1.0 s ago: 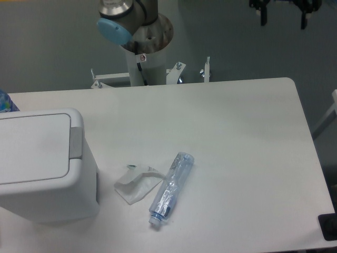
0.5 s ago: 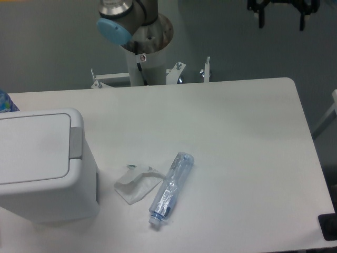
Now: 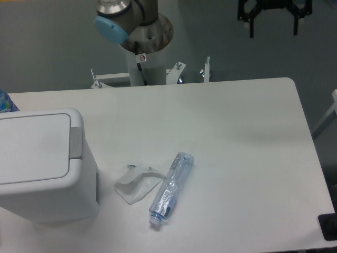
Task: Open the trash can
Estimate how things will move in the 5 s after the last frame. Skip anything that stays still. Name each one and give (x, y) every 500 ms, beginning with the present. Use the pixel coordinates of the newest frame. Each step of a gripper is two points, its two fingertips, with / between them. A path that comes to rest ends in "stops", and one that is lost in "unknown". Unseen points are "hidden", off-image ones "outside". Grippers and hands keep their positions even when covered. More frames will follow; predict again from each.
gripper: (294, 34)/(253, 37) (260, 51)/(219, 56) (190, 82)/(149, 79) (150, 112)/(110, 106) (129, 140)/(89, 137) (124, 145)/(84, 142) (117, 148)/(77, 145) (118, 149)/(79, 146) (118, 150)/(79, 147) (119, 148)/(77, 144) (197, 131)/(155, 138)

